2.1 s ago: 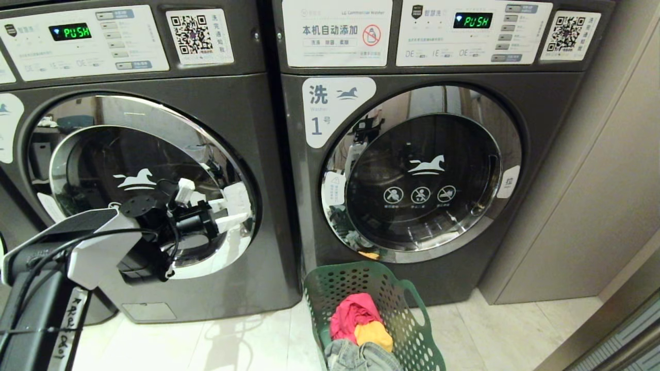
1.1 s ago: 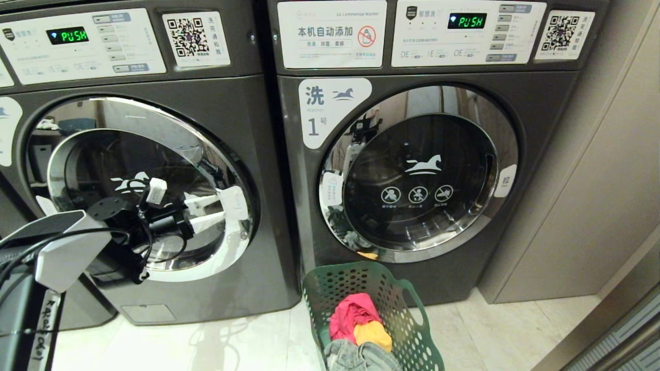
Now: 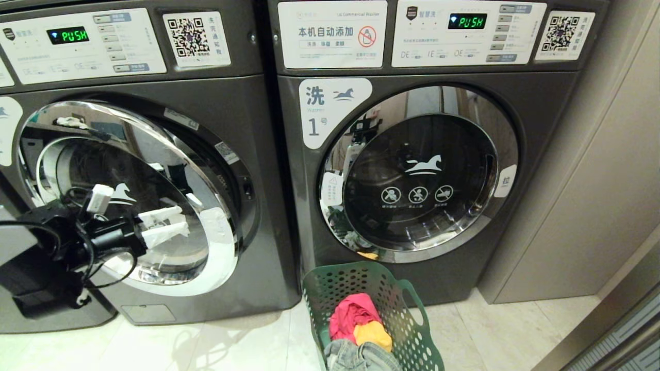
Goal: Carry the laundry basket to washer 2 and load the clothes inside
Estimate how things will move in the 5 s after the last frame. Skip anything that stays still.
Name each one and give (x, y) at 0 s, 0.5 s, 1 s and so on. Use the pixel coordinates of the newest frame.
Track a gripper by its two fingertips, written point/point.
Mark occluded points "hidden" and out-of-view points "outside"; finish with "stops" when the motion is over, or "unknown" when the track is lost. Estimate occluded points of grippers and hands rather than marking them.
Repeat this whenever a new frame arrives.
round glass washer door: (128, 197) (113, 213) (82, 237) (38, 271) (23, 278) (19, 280) (20, 279) (16, 281) (7, 281) (5, 277) (3, 272)
robot's left gripper: (178, 212)/(184, 227) outside/(20, 205) outside outside outside outside outside outside outside outside (47, 305)/(50, 305)

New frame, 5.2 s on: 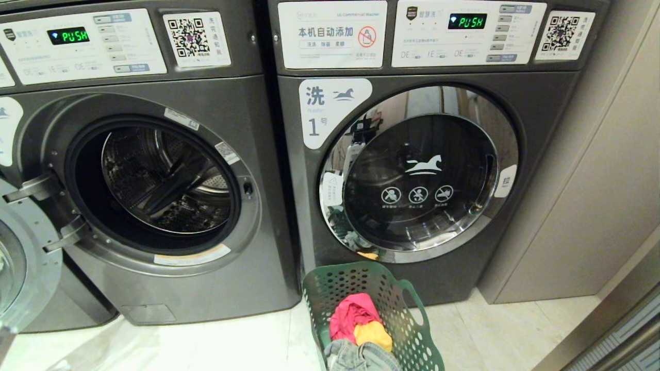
round glass washer door: (2, 270) (2, 270) (2, 270) (4, 266) (10, 261) (21, 258) (41, 257) (64, 257) stops
gray denim garment: (362, 361) (362, 361) (362, 361) (377, 361) (406, 362) (442, 363) (478, 364) (508, 364) stops
robot's left gripper: (65, 365)/(68, 365) outside outside stops

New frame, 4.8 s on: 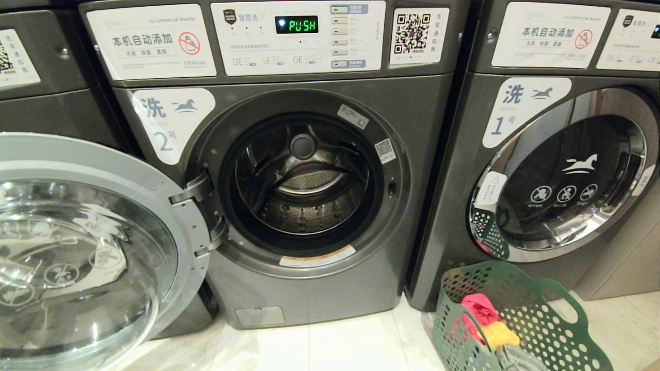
round glass washer door: (67, 257) (67, 257) (67, 257) (58, 256) (49, 256) (39, 254) (30, 250) (25, 250) (21, 251) stops
gray denim garment: (510, 364) (510, 364) (510, 364) (513, 360) (517, 356) (521, 349) (526, 340) (528, 337) (530, 335) stops

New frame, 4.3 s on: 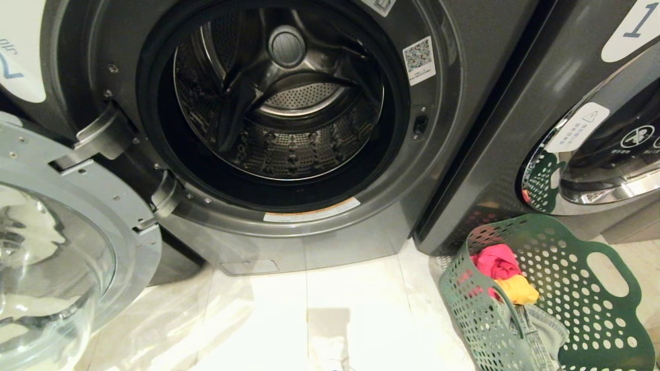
robot's right gripper: outside outside outside outside (601, 285)/(646, 303) (548, 304)/(593, 331) (515, 293)/(552, 317) (491, 288)/(522, 309) (480, 302)/(505, 317) (493, 321)/(497, 323) (523, 320)/(528, 322)

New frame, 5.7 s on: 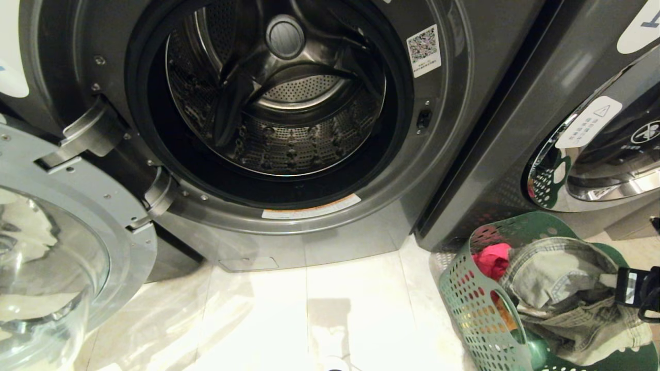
gray denim garment: (573, 299) (552, 249) (531, 200) (455, 184) (379, 169) (316, 155) (309, 147) (309, 134) (313, 135) (317, 140) (321, 151)
robot's right gripper: (605, 276)/(612, 277) (636, 190)/(643, 188) (569, 133)/(574, 130) (400, 102)/(406, 99) (318, 107)/(325, 104) (294, 88)/(301, 86) (293, 78)/(300, 76) (290, 56)/(298, 55) (290, 35)/(299, 34) (287, 62)/(295, 60) (302, 117)/(307, 116)

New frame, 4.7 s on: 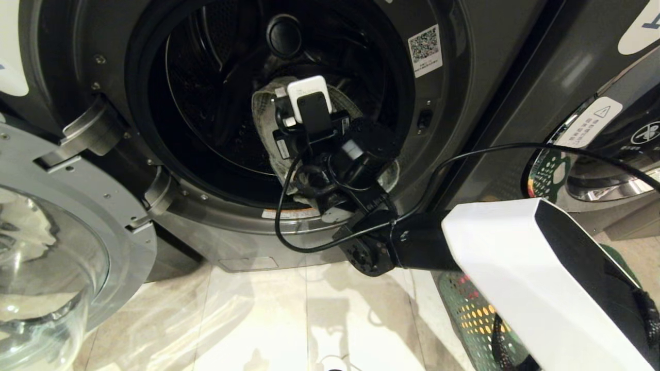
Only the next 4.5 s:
gray denim garment: (321, 145) (322, 156) (322, 156) (323, 160) (324, 165) stops
robot's right gripper: (294, 97)/(300, 95) (305, 128)/(311, 126) (307, 122)/(315, 120) (293, 123)/(329, 114) (285, 116)/(335, 107) (285, 102)/(342, 94) (246, 145)/(312, 128) (213, 179)/(288, 149) (199, 196)/(279, 165) (231, 220)/(264, 204)

